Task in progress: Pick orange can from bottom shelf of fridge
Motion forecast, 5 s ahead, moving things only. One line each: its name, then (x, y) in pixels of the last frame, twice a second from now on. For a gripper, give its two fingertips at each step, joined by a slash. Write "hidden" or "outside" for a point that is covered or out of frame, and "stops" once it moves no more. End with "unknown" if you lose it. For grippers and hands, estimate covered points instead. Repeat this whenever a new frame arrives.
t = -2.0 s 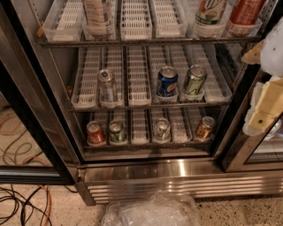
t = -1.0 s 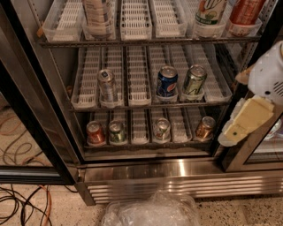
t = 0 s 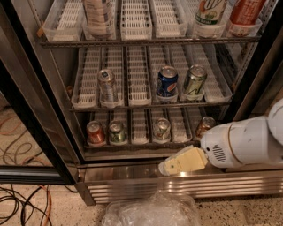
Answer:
robot gripper: (161, 170)/(206, 130) (160, 164)/(205, 127) (155, 166)/(201, 135) (157, 160)/(203, 140) (162, 150)/(205, 137) (163, 148)/(205, 137) (164, 149)/(207, 140) (169, 154)/(213, 149) (173, 156)/(218, 153) (171, 154)/(213, 153) (168, 152)/(204, 155)

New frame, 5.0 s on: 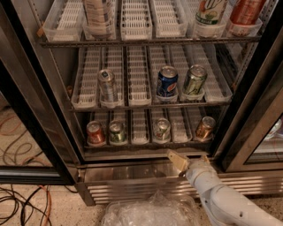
robot gripper: (168, 152)/(204, 155) (172, 150)/(206, 153) (176, 147)/(211, 150) (179, 145)/(215, 147) (178, 145)/(213, 145) (178, 145)/(211, 145) (177, 143)/(211, 143) (178, 141)/(210, 141) (183, 140)/(212, 141) (185, 137)/(213, 138) (188, 133)/(214, 134)

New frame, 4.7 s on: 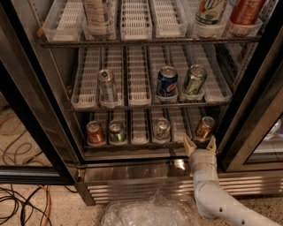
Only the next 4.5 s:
orange can: (205, 128) (205, 128) (205, 128) (205, 127) (205, 126) (205, 126) (207, 125) (210, 122) (215, 122) (219, 123)
robot gripper: (185, 136)/(213, 137) (189, 132)/(214, 133) (191, 129)/(215, 130) (193, 128)/(216, 128) (193, 126)/(217, 125) (194, 126)/(216, 126) (196, 124)/(218, 125) (198, 122)/(220, 123) (202, 123)/(225, 123) (206, 124)/(229, 124)

